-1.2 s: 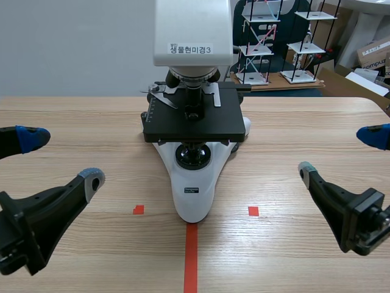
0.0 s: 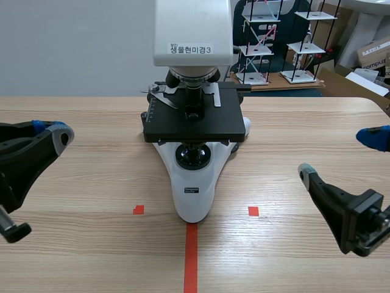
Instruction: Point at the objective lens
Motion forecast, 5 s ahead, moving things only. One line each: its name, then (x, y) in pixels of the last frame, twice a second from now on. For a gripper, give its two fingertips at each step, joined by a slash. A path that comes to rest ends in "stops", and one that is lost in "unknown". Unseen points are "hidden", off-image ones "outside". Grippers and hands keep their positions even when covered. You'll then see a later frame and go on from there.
robot's left gripper: (61, 125)/(61, 125) (107, 112)/(107, 112) (140, 104)/(140, 104) (157, 95)/(157, 95) (172, 104)/(172, 104) (173, 94)/(173, 94) stops

